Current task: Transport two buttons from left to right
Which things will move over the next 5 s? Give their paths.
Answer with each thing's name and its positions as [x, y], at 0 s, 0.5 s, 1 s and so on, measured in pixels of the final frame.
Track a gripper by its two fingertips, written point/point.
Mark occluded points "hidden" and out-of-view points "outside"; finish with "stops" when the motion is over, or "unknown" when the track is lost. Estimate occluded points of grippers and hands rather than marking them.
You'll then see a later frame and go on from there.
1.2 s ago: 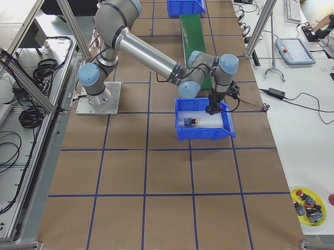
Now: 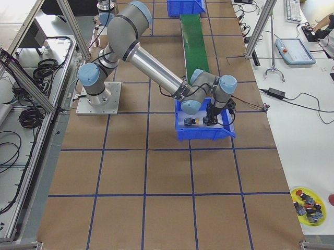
robot's right gripper: [207, 120]/[208, 125] [208, 115]/[210, 126] [212, 108]/[215, 121] [216, 80]/[220, 92] [207, 46]/[208, 56] [187, 31]/[188, 42] [172, 32]/[171, 43] stops

